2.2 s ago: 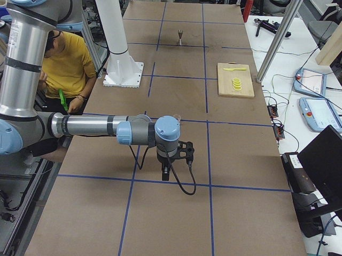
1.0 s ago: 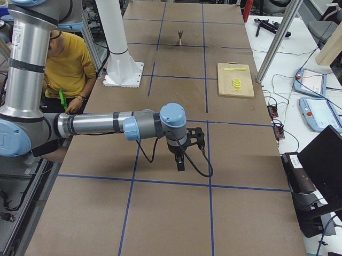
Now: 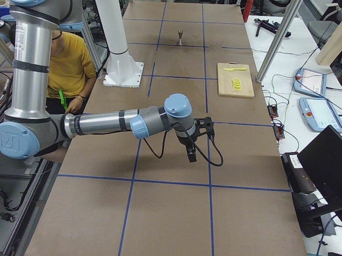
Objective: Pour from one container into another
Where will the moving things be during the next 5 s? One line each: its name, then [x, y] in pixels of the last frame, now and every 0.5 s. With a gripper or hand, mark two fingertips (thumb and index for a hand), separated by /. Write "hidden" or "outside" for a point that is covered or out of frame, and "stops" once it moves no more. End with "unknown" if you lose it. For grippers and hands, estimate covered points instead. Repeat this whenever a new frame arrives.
hand (in image) on the left: outside outside outside [63, 98]/[65, 108] outside outside outside outside outside [60, 88]/[61, 92] [62, 92]/[63, 96]
robot's left gripper: outside outside [204, 0]/[197, 4] [202, 12]/[196, 15] [196, 22]/[192, 26] [188, 26]/[186, 31] [183, 29]/[181, 35] [180, 34]/[177, 40] [179, 38]/[177, 44] [180, 41]/[179, 44] [180, 41]/[179, 44]

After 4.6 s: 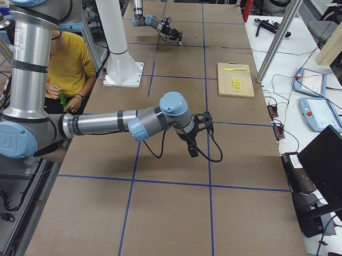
steel jigger: [180, 37] [180, 37] [180, 37] [180, 37] [180, 35] [180, 32] [176, 32] [172, 35] [174, 38] [177, 46] [181, 54]
hand (in image) on the left: [60, 88]/[61, 92] [62, 93]/[64, 97] [64, 98]/[67, 103] [64, 96]/[64, 106] [64, 94]/[62, 107] [64, 94]/[63, 107] [64, 95]/[64, 107] [64, 95]/[64, 107] [63, 94]/[65, 106] outside outside
robot's left gripper: [180, 41]/[179, 44] [180, 41]/[179, 43] [180, 41]/[179, 43] [180, 41]/[179, 42] [180, 39]/[179, 40] [181, 35]/[180, 37] [177, 36]/[175, 37] [170, 41]/[168, 41] [174, 43]/[171, 43] [179, 52]/[176, 52] [182, 61]/[179, 62]

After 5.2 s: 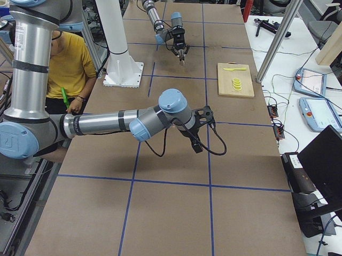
hand (in image) on the left: outside [20, 55]/[16, 54] outside outside outside [72, 87]/[72, 92] [71, 87]/[70, 92] [68, 82]/[66, 85] [62, 71]/[60, 69] [57, 59]/[53, 53] [47, 64]/[42, 58]
hand (in image) on the right: [67, 111]/[70, 114] [68, 110]/[70, 113] [69, 108]/[71, 111] [70, 104]/[72, 107] [72, 101]/[73, 105] outside outside [67, 111]/[70, 114] stops
robot's right gripper: [196, 132]/[201, 150] [195, 117]/[200, 134] [192, 100]/[198, 113] [192, 94]/[196, 106] [188, 98]/[191, 109] [184, 103]/[186, 113] [182, 104]/[182, 114] [181, 108]/[182, 118] [181, 112]/[181, 122] [179, 115]/[179, 125] [179, 117]/[179, 126]

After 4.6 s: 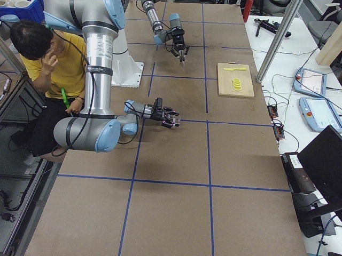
small clear glass cup: [176, 121] [176, 121] [176, 121] [177, 119] [177, 117] [179, 112] [183, 102] [186, 89] [188, 77] [189, 67] [187, 62]
hand (in image) on the left: [56, 57]/[52, 50] [45, 66]/[40, 60] [34, 75]/[28, 70] [37, 71]/[28, 65] [39, 67]/[29, 60] [41, 64]/[30, 58] [41, 64]/[30, 59] [35, 61]/[24, 53] [46, 91]/[38, 89] [60, 126]/[56, 132] [61, 125]/[57, 131]
robot's right gripper: [179, 116]/[179, 125] [179, 117]/[179, 126] [179, 118]/[179, 126] [179, 119]/[180, 125] [179, 116]/[180, 121] [182, 112]/[183, 117] [186, 103]/[188, 107] [188, 88]/[190, 91] [190, 74]/[192, 76] [190, 66]/[192, 68] [191, 59]/[193, 60]

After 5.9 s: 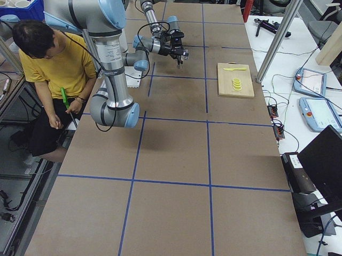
robot's right gripper: [186, 56]/[188, 55] [185, 57]/[188, 56] [184, 57]/[187, 55] [184, 55]/[187, 53] [185, 55]/[188, 52] [185, 55]/[188, 51] [185, 55]/[187, 50] stops

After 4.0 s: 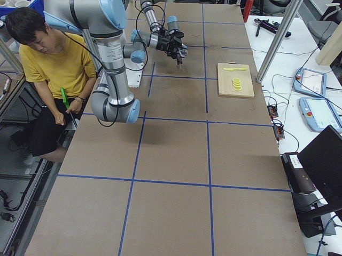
steel jigger: [180, 60] [179, 60] [179, 60] [179, 60] [179, 59] [179, 58] [180, 52] [182, 43] [184, 34] [189, 30] [189, 28]
small clear glass cup: [183, 51] [183, 50] [182, 49] [182, 48] [183, 50] [184, 52] [185, 55] [186, 59] [186, 63] stops
hand (in image) on the left: [64, 121]/[62, 125] [65, 121]/[63, 126] [67, 122]/[64, 127] [68, 123]/[66, 127] [69, 122]/[68, 127] [70, 120]/[70, 127] [71, 119]/[72, 126] stops
robot's left gripper: [179, 67]/[176, 67] [179, 67]/[176, 67] [179, 67]/[176, 67] [179, 67]/[176, 67] [179, 66]/[176, 67] [179, 65]/[176, 66] [179, 58]/[176, 59] [182, 48]/[179, 48] [184, 38]/[182, 39] [191, 32]/[189, 33] [188, 32]/[187, 33]
robot's right gripper: [184, 54]/[187, 49] [184, 54]/[187, 49] [184, 53]/[187, 48] [183, 49]/[186, 44] [183, 46]/[186, 43] [185, 49]/[188, 49] [187, 57]/[190, 59] [187, 61]/[190, 64] stops

